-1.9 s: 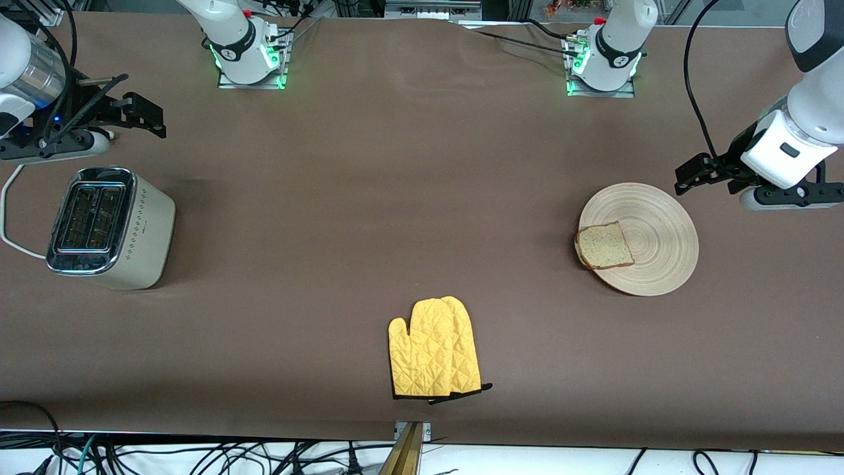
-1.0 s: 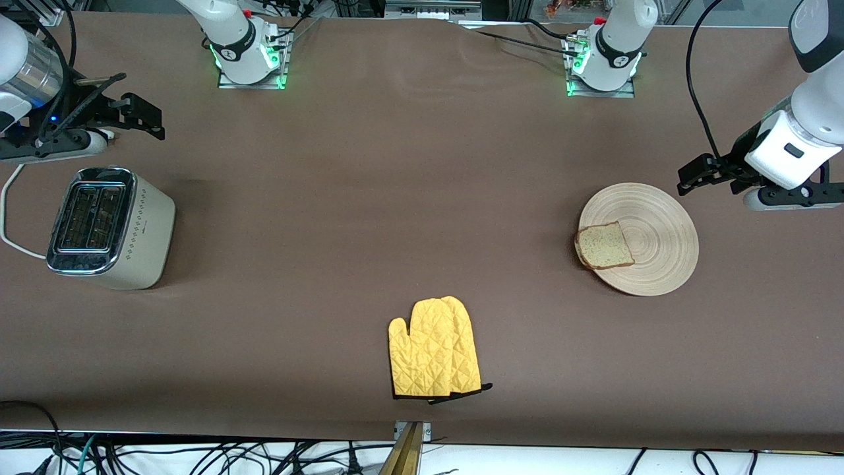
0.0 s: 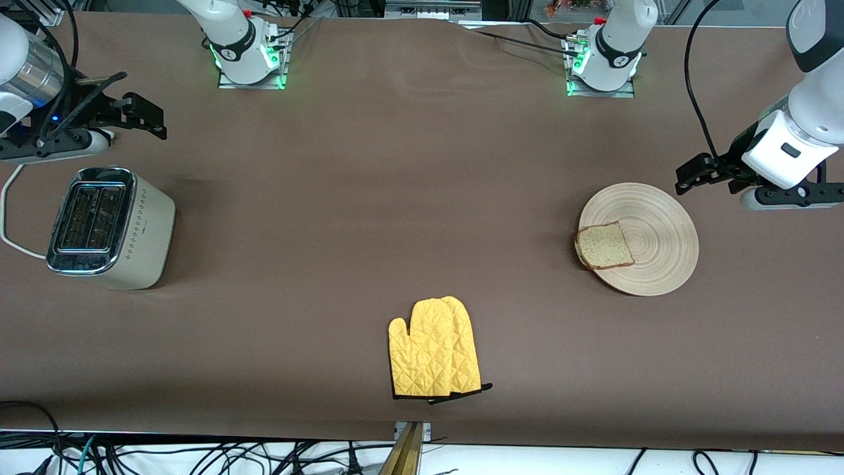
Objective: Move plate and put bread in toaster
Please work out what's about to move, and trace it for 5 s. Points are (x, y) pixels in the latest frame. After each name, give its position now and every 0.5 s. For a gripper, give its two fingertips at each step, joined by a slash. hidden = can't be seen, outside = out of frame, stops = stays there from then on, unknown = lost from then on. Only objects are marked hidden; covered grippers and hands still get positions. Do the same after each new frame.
round wooden plate: (638, 239) (638, 239) (638, 239) (638, 239) (638, 239) (638, 239) (638, 239) (638, 239) (638, 239) (629, 241) (619, 243)
slice of bread: (604, 245) (604, 245) (604, 245) (604, 245) (604, 245) (604, 245) (604, 245) (604, 245) (604, 245) (592, 246) (579, 247)
robot's left gripper: (680, 189)/(728, 188) (683, 190)/(731, 188) (682, 190)/(731, 188) (679, 193)/(727, 192) (709, 209)/(744, 213) (717, 216)/(735, 223) (694, 220)/(702, 225) (688, 233)/(694, 239) (677, 237)/(681, 240) (676, 238)/(677, 239) (669, 243)/(670, 244)

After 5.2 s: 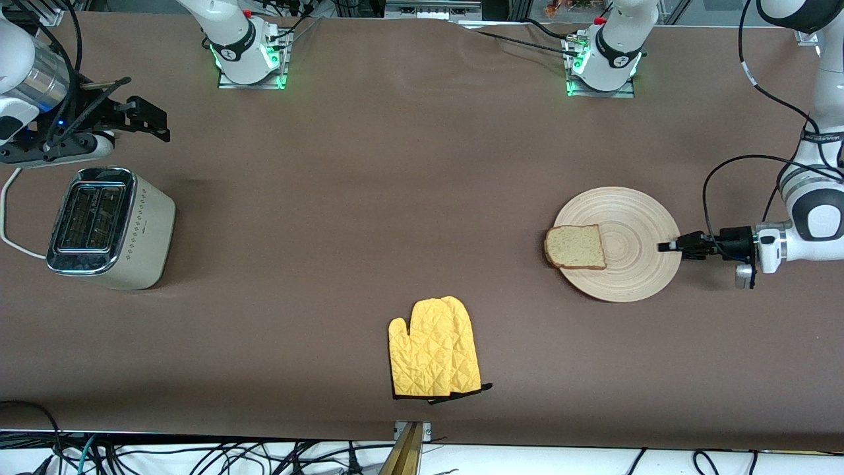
round wooden plate: (616, 244) (581, 250) (510, 250) (461, 244) (443, 237) (426, 231) stops
slice of bread: (575, 247) (539, 252) (468, 252) (421, 246) (404, 240) (388, 234) stops
robot's left gripper: (660, 247)/(661, 249) (627, 255)/(627, 257) (550, 260)/(550, 262) (490, 246)/(492, 247) (468, 239)/(470, 241) (468, 238)/(469, 239) (470, 240)/(475, 246) (504, 245)/(517, 260) (568, 246)/(588, 266) (633, 226)/(670, 243) (689, 206)/(741, 215)
robot's right gripper: (114, 143)/(165, 136) (115, 145)/(165, 138) (109, 145)/(159, 139) (105, 146)/(155, 141) (105, 148)/(155, 143) (105, 148)/(155, 144) (107, 150)/(156, 145) (142, 165)/(186, 158) (220, 201)/(254, 192) (275, 224)/(305, 214) (315, 254)/(340, 246)

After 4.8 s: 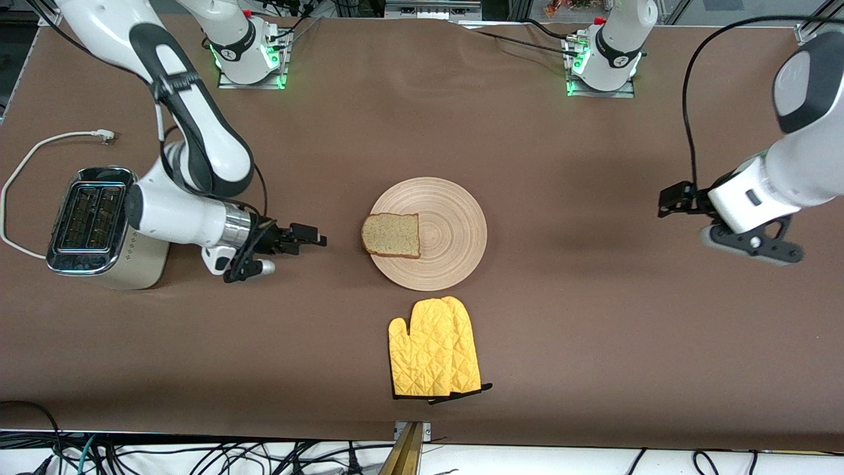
slice of bread: (392, 235) (392, 235) (392, 235) (394, 235) (396, 235) (395, 236) (386, 242) (361, 237) (304, 225) (202, 206) (105, 186)
robot's left gripper: (662, 212)/(709, 226) (700, 197)/(751, 202) (705, 188)/(756, 191) stops
robot's right gripper: (299, 250)/(325, 241) (336, 249)/(360, 242) (355, 244)/(378, 239) (362, 240)/(379, 236) (366, 239)/(375, 236) (369, 239)/(370, 238) (362, 243)/(363, 243) (339, 242)/(340, 242) (278, 225)/(280, 225) (171, 205)/(173, 205) (61, 183)/(63, 183)

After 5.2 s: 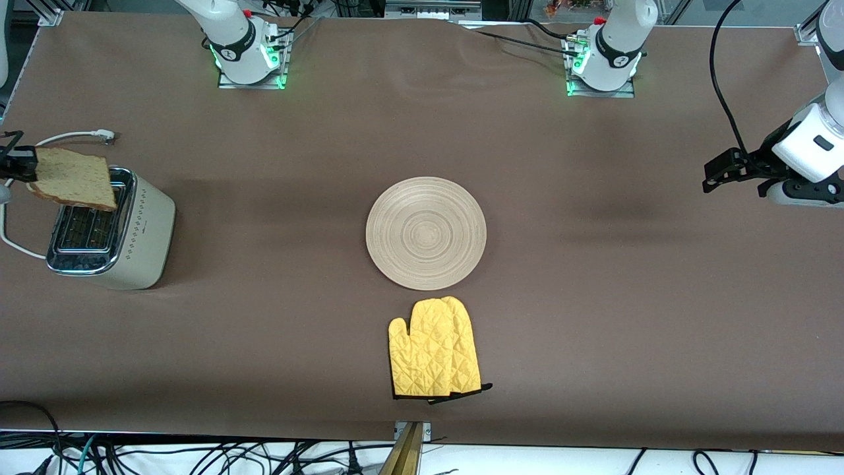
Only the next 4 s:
slice of bread: (72, 179) (58, 183) (62, 195) (66, 205) (75, 211) (86, 217) (102, 223) stops
robot's left gripper: (707, 188)/(757, 191) (707, 188)/(757, 191) (707, 188)/(757, 191) (707, 188)/(757, 191) (721, 201)/(773, 203) (723, 211)/(775, 212) (718, 210)/(771, 212) (710, 205)/(763, 209) (711, 199)/(764, 203)
robot's right gripper: (32, 177)/(34, 177) (16, 182)/(18, 182) (23, 199)/(25, 199) (25, 205)/(27, 204) (38, 214)/(40, 214) (30, 216)/(48, 215) (5, 213)/(62, 215) (29, 167)/(84, 164) (56, 150)/(110, 143)

